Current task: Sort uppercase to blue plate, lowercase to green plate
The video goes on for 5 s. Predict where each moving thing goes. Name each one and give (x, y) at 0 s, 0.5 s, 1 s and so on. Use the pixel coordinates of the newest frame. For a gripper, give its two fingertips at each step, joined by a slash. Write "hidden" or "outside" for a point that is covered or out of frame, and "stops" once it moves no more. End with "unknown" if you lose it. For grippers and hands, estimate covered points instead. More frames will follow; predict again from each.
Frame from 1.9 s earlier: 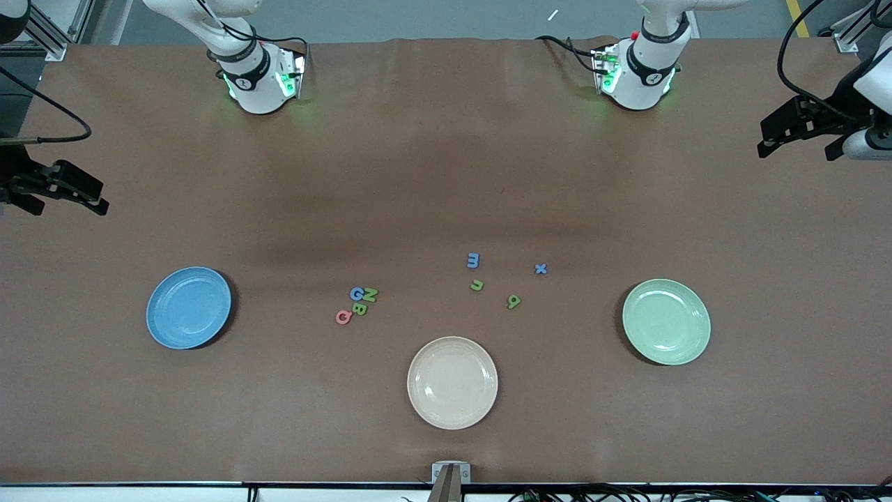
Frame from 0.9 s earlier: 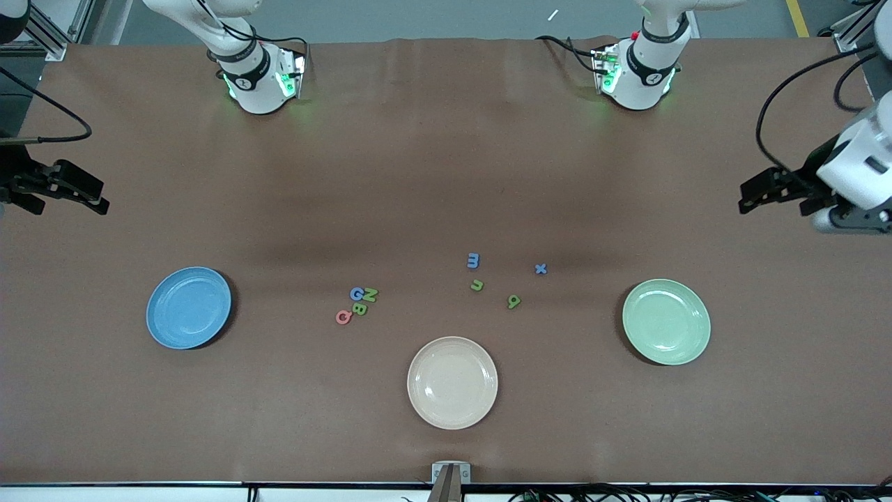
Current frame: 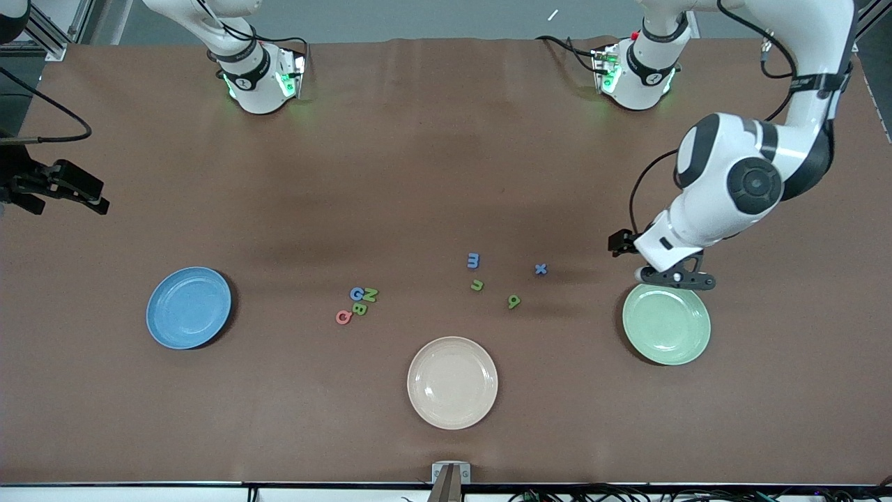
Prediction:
robot's left gripper: (616, 254)/(658, 259) (576, 260)/(612, 260) (535, 268)/(566, 264) (528, 273)/(555, 270) (529, 272)/(554, 269) (540, 273)/(550, 272) (581, 286)/(591, 284) (669, 308)/(680, 306) (659, 322)/(692, 317) (587, 316)/(624, 303) (526, 314)/(554, 292)
robot's right gripper: (46, 209)/(105, 209) (46, 209)/(105, 209) (47, 209)/(105, 208) (47, 208)/(106, 208) (47, 208)/(106, 208) (111, 242)/(163, 239) (222, 288)/(260, 297) (306, 306)/(337, 324) (325, 306)/(353, 325) (333, 312)/(357, 326) (340, 319)/(351, 325)

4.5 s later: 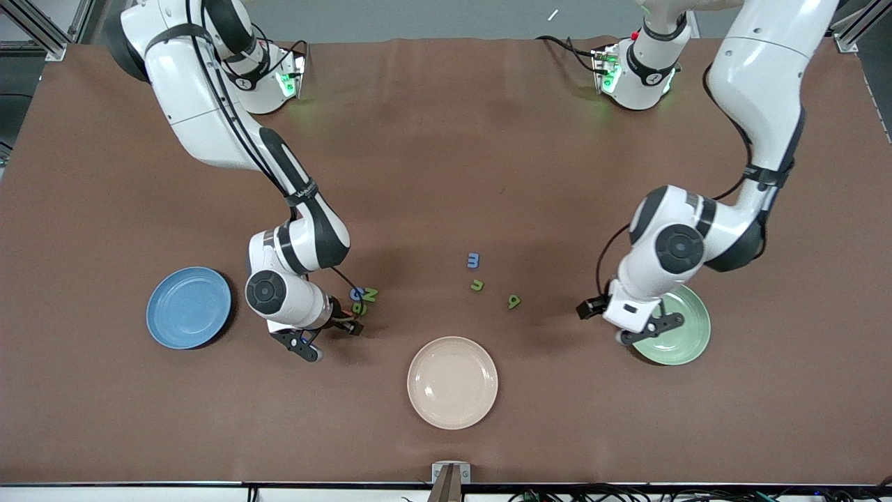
green letter p: (513, 301) hidden hidden hidden hidden hidden hidden hidden (659, 310) stops
red letter Q: (343, 317) hidden hidden hidden hidden (201, 319) hidden (201, 319) stops
robot's left gripper: (590, 316)/(626, 304) (527, 314)/(555, 292) (502, 312)/(526, 288) (504, 312)/(522, 290) (508, 311)/(521, 295) (518, 319)/(527, 308) (581, 331)/(592, 320) (656, 323)/(668, 314) (655, 323)/(676, 308) (596, 309)/(626, 286) (520, 287)/(540, 269)
robot's right gripper: (333, 311)/(357, 326) (340, 319)/(351, 325) (282, 331)/(294, 335) (194, 329)/(208, 329) (180, 321)/(194, 320) (196, 322)/(230, 322) (271, 321)/(305, 328) (327, 316)/(360, 325) (341, 309)/(369, 316) (348, 311)/(362, 314) (318, 323)/(331, 326)

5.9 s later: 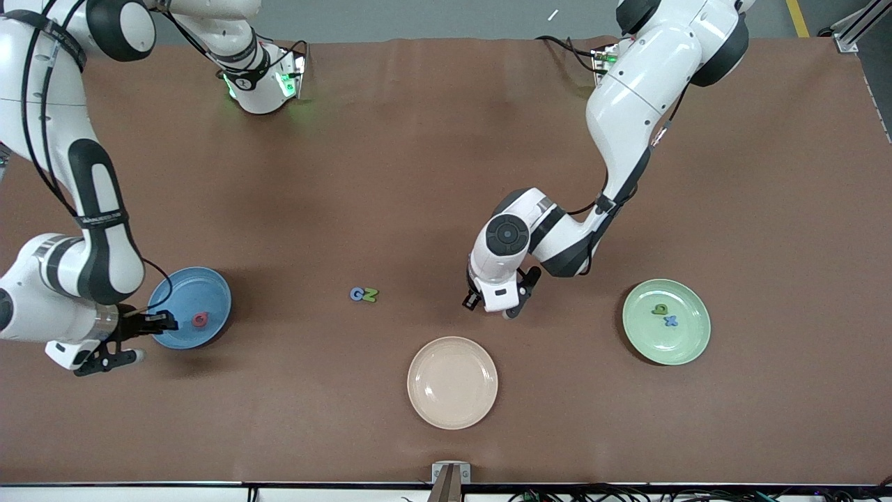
robot's left gripper: (471, 303)/(483, 283) (468, 300)/(479, 281) (469, 300)/(481, 281) (473, 297)/(484, 279) (474, 295)/(483, 281) (496, 304)/(501, 295) (580, 310)/(588, 302) (655, 314)/(664, 308) (656, 318)/(673, 306) (586, 309)/(617, 288) (501, 270)/(534, 255)
robot's right gripper: (160, 329)/(174, 325) (155, 317)/(184, 306) (230, 310)/(265, 310) (324, 295)/(357, 305) (353, 290)/(380, 305) (348, 298)/(383, 299) (352, 318)/(385, 297) (361, 319)/(388, 295) (355, 315)/(381, 290) (366, 309)/(386, 290) (367, 307)/(387, 286)

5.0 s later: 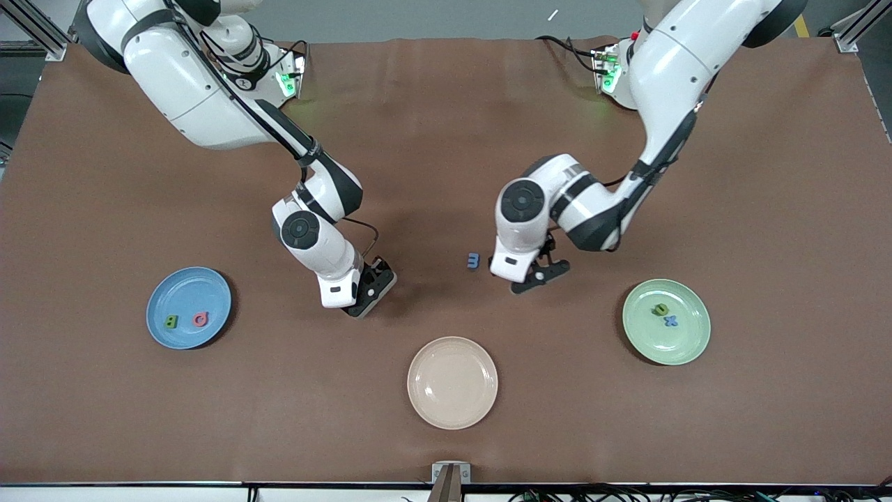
blue letter m: (472, 261) hidden hidden hidden hidden hidden hidden hidden hidden (675, 307) (675, 307)
robot's left gripper: (506, 273)/(539, 257) (468, 261)/(495, 257) (458, 258)/(478, 259) (464, 262)/(481, 263) (486, 265)/(489, 265) (558, 288)/(562, 288) (649, 309)/(654, 308) (668, 308)/(674, 307) (655, 312)/(685, 308) (662, 306)/(709, 300) (707, 273)/(763, 265)
robot's right gripper: (367, 307)/(387, 286) (368, 305)/(384, 287) (369, 301)/(378, 290) (328, 335)/(340, 324) (235, 337)/(248, 328) (174, 311)/(186, 301) (168, 302)/(192, 285) (243, 301)/(273, 293) (331, 291)/(361, 290) (331, 296)/(361, 295) (341, 296)/(359, 295)

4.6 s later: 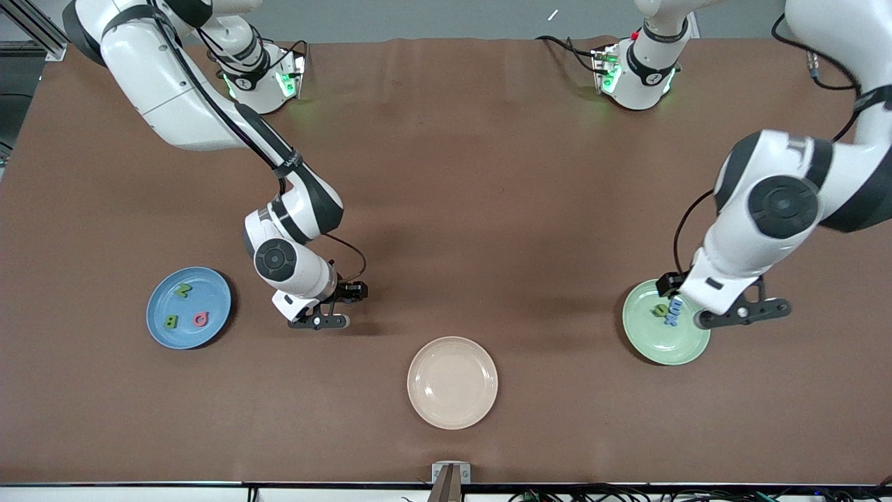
robot's left gripper: (670, 296)/(719, 288) (713, 266)/(770, 260) (726, 249)/(784, 242) (737, 227)/(799, 223) (756, 173)/(820, 171) (758, 159)/(821, 157) (747, 161)/(810, 161) (742, 157)/(806, 159) (738, 154)/(801, 156) (735, 156)/(798, 159) (733, 159)/(795, 162)
robot's right gripper: (331, 297)/(360, 296) (342, 296)/(359, 295) (335, 303)/(348, 302) (233, 329)/(247, 325) (184, 312)/(197, 306) (178, 296)/(202, 285) (142, 311)/(180, 297) (96, 287)/(145, 280) (58, 254)/(118, 247) (45, 237)/(107, 233) (37, 220)/(98, 217)

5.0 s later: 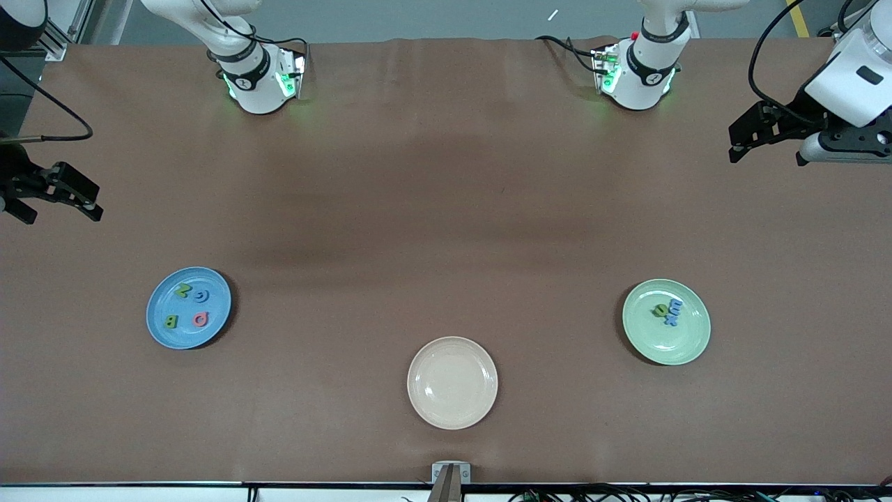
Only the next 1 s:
robot's right gripper: (37, 220)/(98, 217) (41, 213)/(99, 211) (41, 198)/(99, 195)

